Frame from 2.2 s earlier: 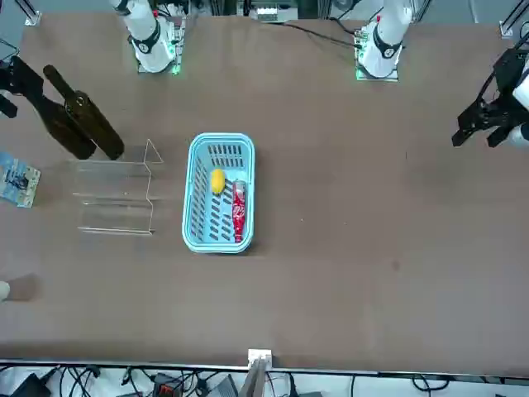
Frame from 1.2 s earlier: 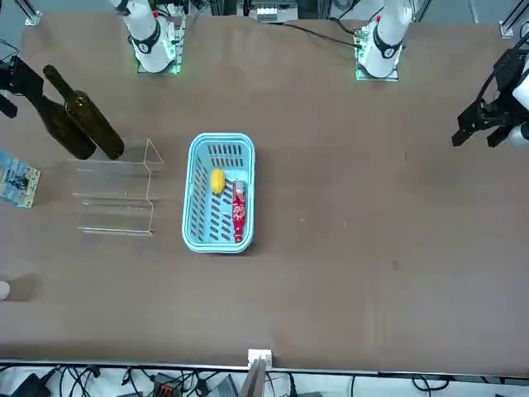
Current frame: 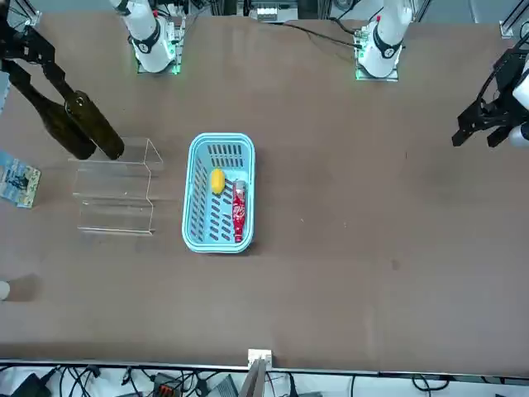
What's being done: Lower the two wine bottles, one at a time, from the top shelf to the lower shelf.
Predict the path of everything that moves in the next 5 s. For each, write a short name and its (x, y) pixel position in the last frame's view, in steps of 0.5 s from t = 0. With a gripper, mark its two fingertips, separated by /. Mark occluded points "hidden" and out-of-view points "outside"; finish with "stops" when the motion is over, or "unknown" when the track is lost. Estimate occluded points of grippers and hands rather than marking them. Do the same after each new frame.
left gripper: (62, 76)/(28, 79) (69, 79)/(35, 82) (74, 80)/(40, 82) (74, 81)/(43, 83) (74, 81)/(44, 83) (74, 81)/(46, 83) (73, 83)/(47, 85) (73, 84)/(48, 86) stops

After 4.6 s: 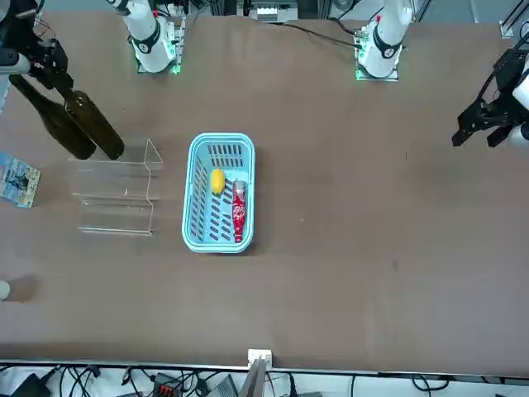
straight-shouldered brown wine bottle: (88, 117) (88, 117) (86, 120) (78, 141) (83, 170) (90, 189) (98, 201) (104, 205) (108, 202) stops
left gripper: (71, 86)/(51, 88) (70, 86)/(51, 88) (68, 88)/(50, 90) (57, 110)/(38, 113) (60, 144)/(42, 148) (68, 167)/(49, 172) (79, 182)/(61, 187) (88, 187)/(70, 193) (93, 184)/(75, 191) (94, 181)/(78, 187) (96, 180)/(76, 186)

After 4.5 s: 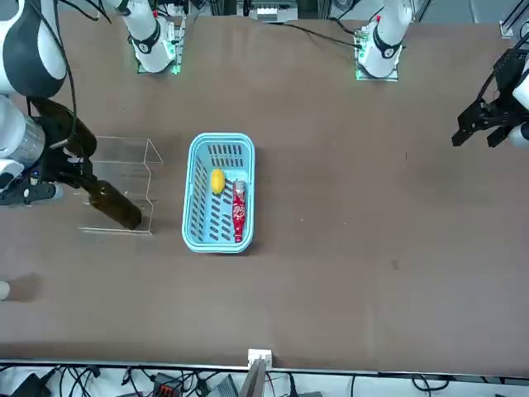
left gripper: (94, 181)/(78, 187) (96, 180)/(76, 186) (98, 178)/(75, 186) (97, 175)/(71, 183) (85, 160)/(53, 168) (58, 123)/(27, 135) (34, 92)/(3, 105) (28, 81)/(1, 96) (28, 78)/(0, 92) (34, 83)/(3, 91) (38, 87)/(6, 90)

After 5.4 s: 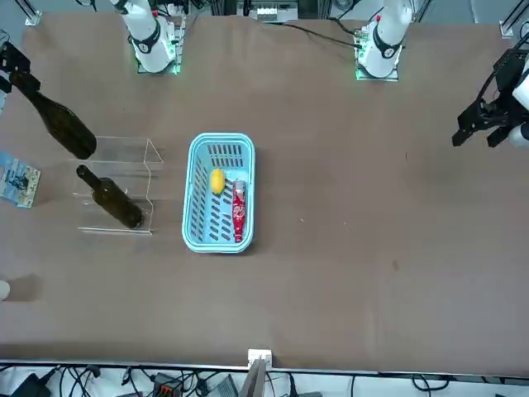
tapered dark wine bottle: (60, 122) (60, 122) (60, 122) (60, 122) (60, 122) (60, 122) (60, 122) (56, 128) (52, 140) (47, 166) (52, 181)
left gripper: (38, 88)/(8, 91) (38, 88)/(10, 92) (37, 89)/(13, 92) (37, 89)/(15, 93) (38, 90)/(16, 93) (39, 90)/(17, 93) (37, 89)/(18, 93) (32, 95)/(13, 99) (27, 107)/(8, 111) (22, 135)/(3, 140) (28, 153)/(8, 160)

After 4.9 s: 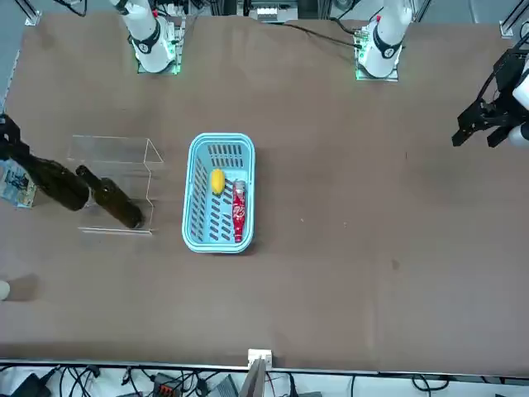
tapered dark wine bottle: (51, 179) (55, 184) (59, 189) (64, 196) (67, 202) (69, 204) stops
left gripper: (27, 152)/(7, 159) (31, 157)/(11, 165) (35, 163)/(15, 171) (38, 170)/(19, 179) (40, 177)/(22, 187) (42, 181)/(24, 191) (44, 182)/(26, 192) (46, 183)/(28, 193) (48, 184)/(30, 194) (46, 180)/(21, 192) (44, 175)/(13, 190)

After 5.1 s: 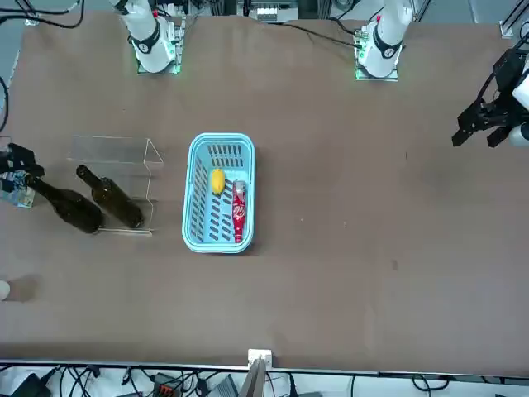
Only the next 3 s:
left gripper: (43, 174)/(11, 189) (29, 157)/(5, 171) (17, 139)/(0, 150) (34, 130)/(9, 137) (55, 125)/(22, 129) (72, 116)/(38, 121) (80, 111)/(45, 117)

